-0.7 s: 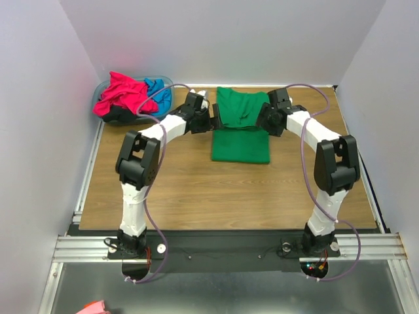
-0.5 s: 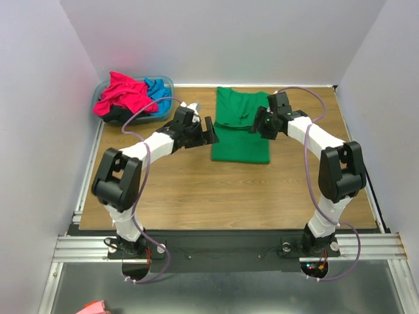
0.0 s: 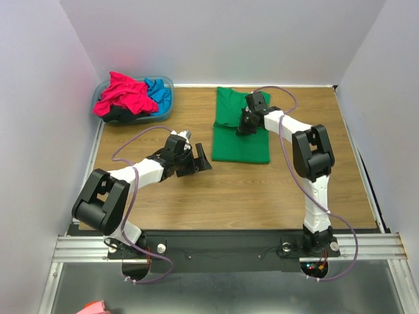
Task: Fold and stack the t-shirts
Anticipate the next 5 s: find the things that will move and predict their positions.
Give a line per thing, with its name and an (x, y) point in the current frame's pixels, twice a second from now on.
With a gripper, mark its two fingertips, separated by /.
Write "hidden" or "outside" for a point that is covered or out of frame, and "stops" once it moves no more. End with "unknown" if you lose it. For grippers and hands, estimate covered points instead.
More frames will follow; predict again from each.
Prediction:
green t-shirt: (241, 126) (241, 126) (241, 126) (242, 126) (240, 146) (238, 158) (238, 150) (237, 145) (235, 143) stops
robot's left gripper: (194, 171)/(211, 166) (196, 164)/(214, 160) (208, 157)/(222, 153) (218, 157)/(219, 157) (219, 176)/(219, 176) (226, 190)/(226, 190) (218, 161)/(218, 161) (211, 144)/(211, 144) (206, 133)/(206, 133) (197, 129)/(213, 122) (196, 156)/(213, 151)
robot's right gripper: (236, 132)/(237, 133) (240, 117)/(256, 122) (264, 161)/(280, 169) (264, 161)/(270, 164) (270, 177)/(271, 177) (275, 182)/(275, 182) (271, 143)/(272, 143) (261, 120)/(261, 120) (255, 116)/(255, 116) (248, 113)/(266, 121) (250, 129)/(267, 131)

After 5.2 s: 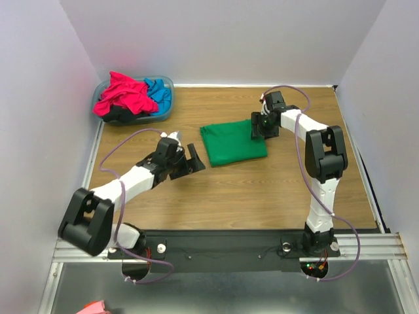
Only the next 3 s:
green t-shirt: (234, 142) (234, 141) (264, 126) (299, 108) (310, 103) stops
robot's left gripper: (186, 172)/(204, 166) (178, 173)/(196, 166) (171, 170)/(190, 162) (170, 159)/(190, 153) (169, 159)/(189, 153) (167, 153)/(187, 146) (162, 168)/(181, 159)
robot's right gripper: (251, 138)/(264, 138) (256, 138)/(256, 138) (288, 119)/(288, 119) (326, 105)/(326, 105) (325, 97)/(342, 98) (295, 86)/(318, 91) (283, 160)/(302, 169)

